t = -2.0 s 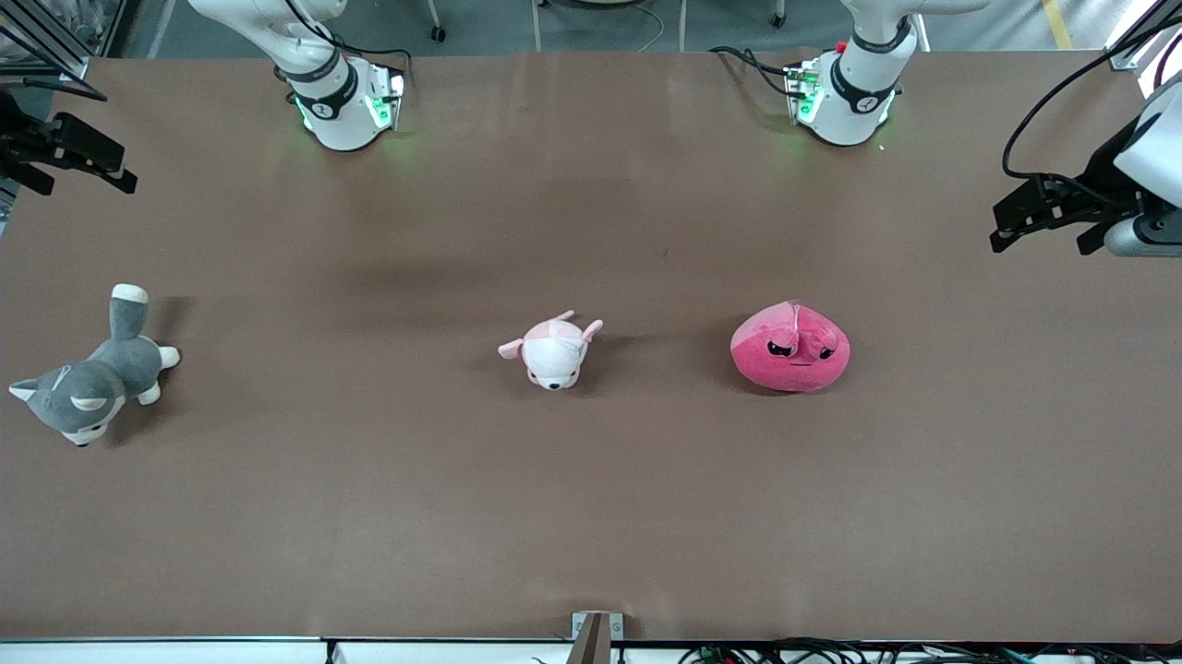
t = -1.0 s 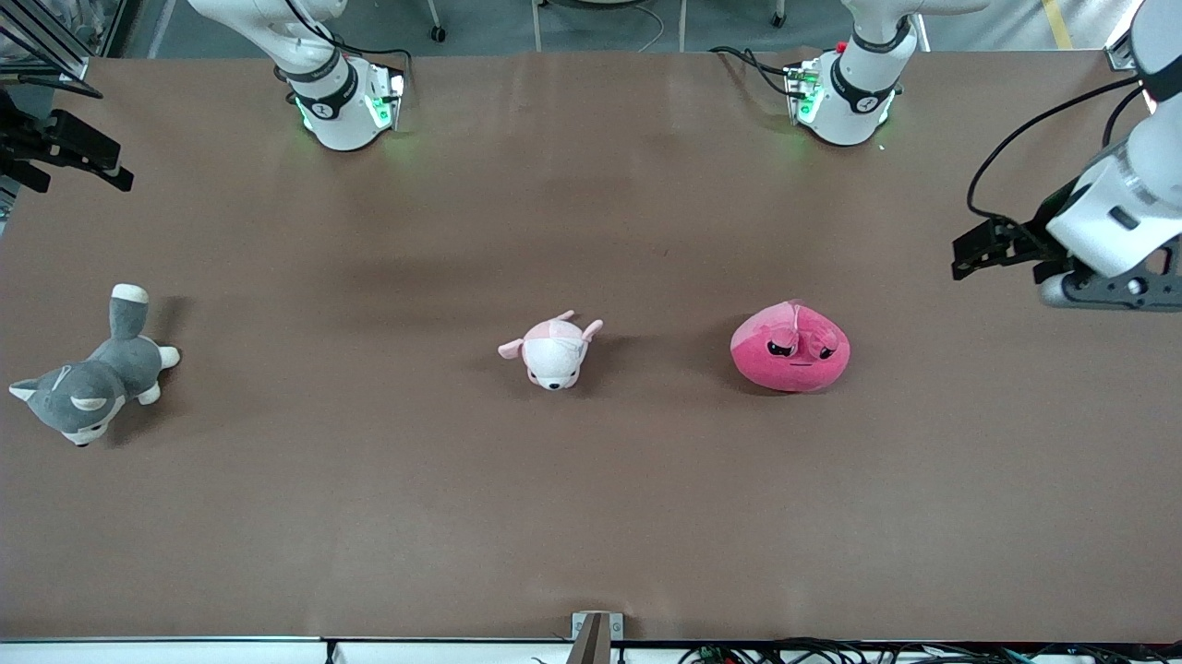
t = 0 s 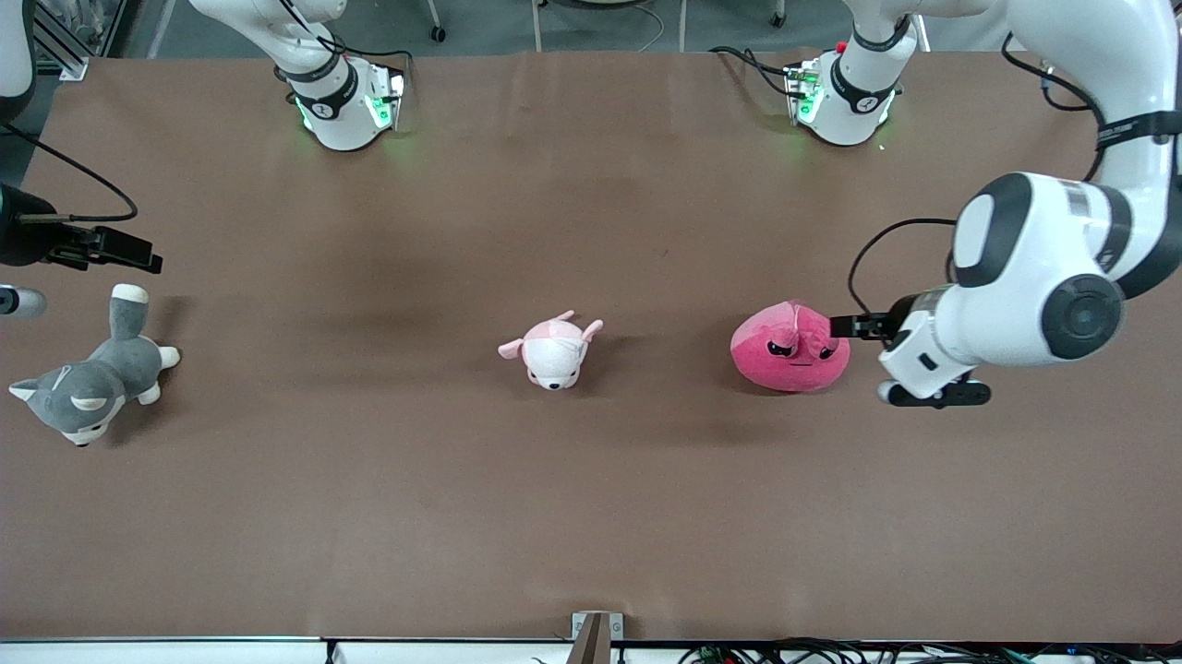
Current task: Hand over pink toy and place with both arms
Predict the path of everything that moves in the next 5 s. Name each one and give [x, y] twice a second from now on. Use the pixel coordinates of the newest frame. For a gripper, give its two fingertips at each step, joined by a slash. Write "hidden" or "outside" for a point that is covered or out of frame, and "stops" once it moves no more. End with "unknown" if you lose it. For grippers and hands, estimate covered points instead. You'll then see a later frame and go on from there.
round bright pink plush toy: [790, 349] [790, 349] [790, 349] [793, 349] [809, 364] [720, 320] [646, 276] [572, 231] [560, 225] stops
robot's left gripper: [837, 328]/[896, 327] [806, 338]/[861, 336] [807, 340]/[850, 338] [824, 338]/[832, 338] [828, 332]/[835, 331] [745, 279]/[753, 278] [647, 208]/[654, 207] [571, 175]/[579, 173] [554, 174]/[562, 173] stops
robot's right gripper: [89, 263]/[157, 265] [86, 263]/[155, 266] [86, 263]/[155, 266] [84, 263]/[153, 266] [83, 263]/[152, 266] [83, 263]/[153, 266] [97, 260]/[165, 269] [228, 242]/[288, 265] [361, 209]/[403, 254] [461, 187]/[496, 234] [488, 184]/[518, 224]

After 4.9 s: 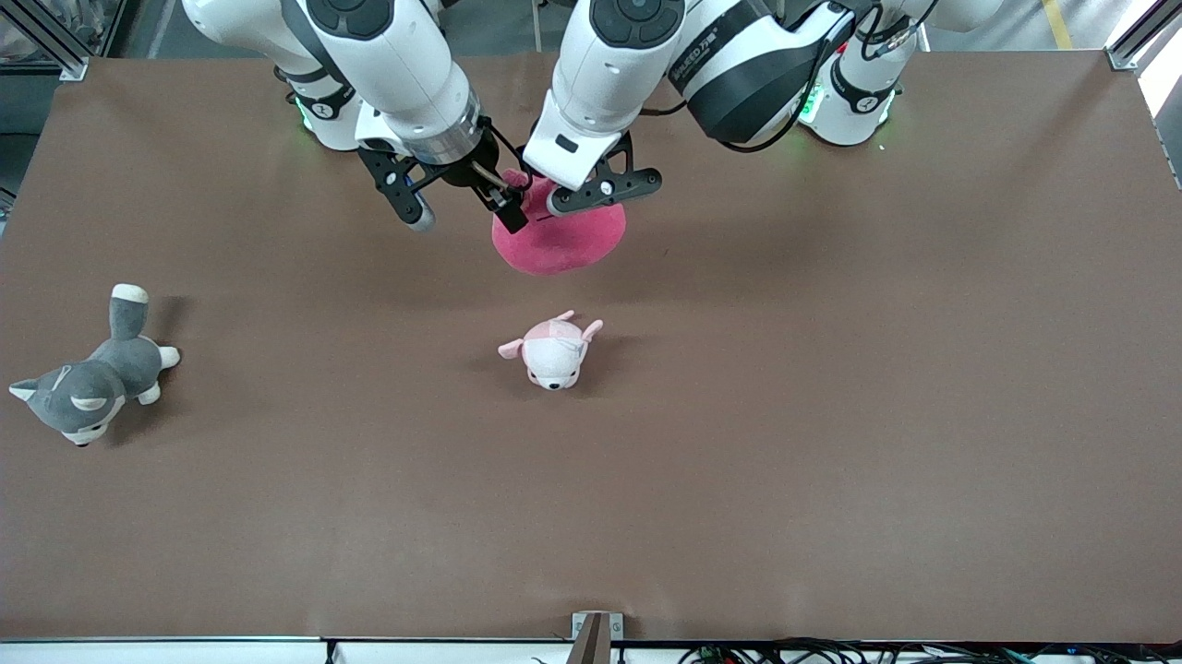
round bright pink plush toy: [558, 225] [558, 225] [544, 230] [521, 238] [498, 246] [441, 279] [368, 315] [338, 330] [341, 342] [334, 351] [332, 352]
robot's left gripper: [553, 175]/[561, 173] [553, 175]/[561, 173] [553, 175]/[561, 174] [552, 176]/[560, 174] [547, 180]/[568, 176] [570, 127]/[639, 116] [759, 119]/[838, 118] [903, 189]/[983, 190] [941, 233]/[1018, 238] [951, 208]/[1031, 211] [1005, 201]/[1089, 202]
robot's right gripper: [487, 184]/[518, 225] [497, 175]/[529, 214] [502, 178]/[524, 206] [512, 190]/[517, 196] [499, 200]/[503, 205] [430, 245]/[434, 251] [322, 294]/[327, 300] [293, 309]/[297, 314] [297, 322]/[302, 328] [237, 332]/[266, 351] [134, 349]/[196, 357]

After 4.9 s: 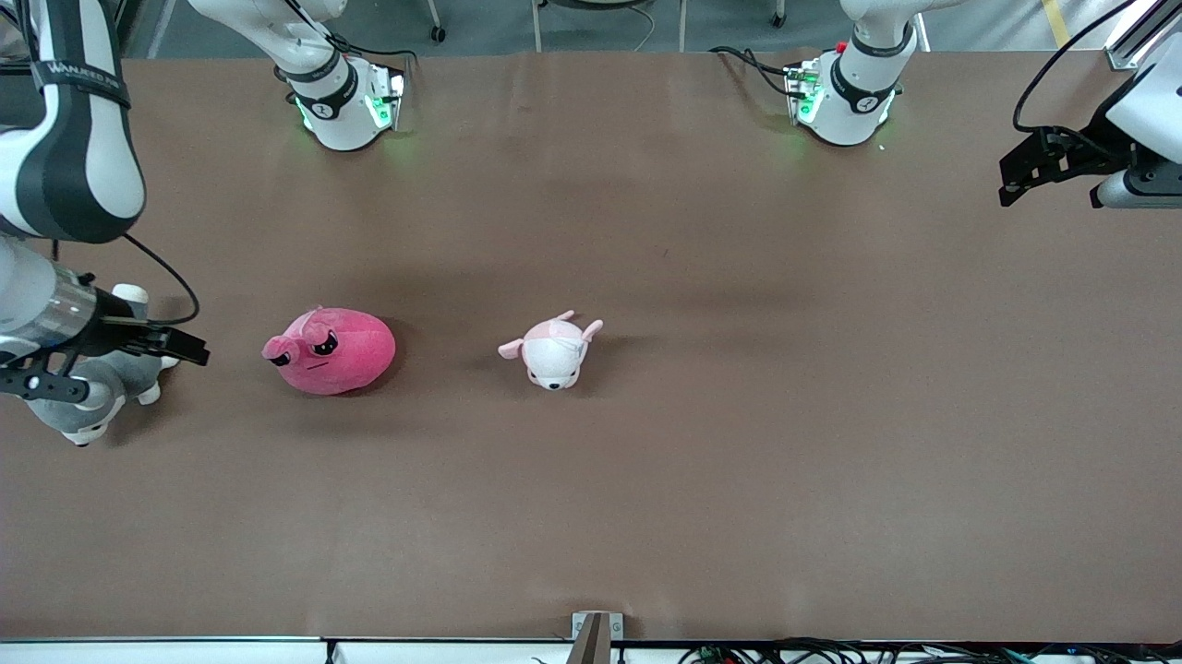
robot's left gripper: [1005, 201]/[1089, 201] [1028, 210]/[1111, 210] [1026, 221]/[1106, 221] [1029, 221]/[1110, 221] [1029, 221]/[1109, 221] [1027, 221]/[1108, 222] [1028, 221]/[1108, 222] [1025, 222]/[1106, 223] [1038, 223]/[1122, 224] [1034, 223]/[1117, 225] [1029, 228]/[1111, 230]
robot's right gripper: [144, 349]/[203, 359] [93, 329]/[161, 332] [74, 330]/[144, 334] [89, 303]/[158, 306] [85, 254]/[157, 254] [75, 210]/[149, 212] [67, 183]/[142, 184] stops

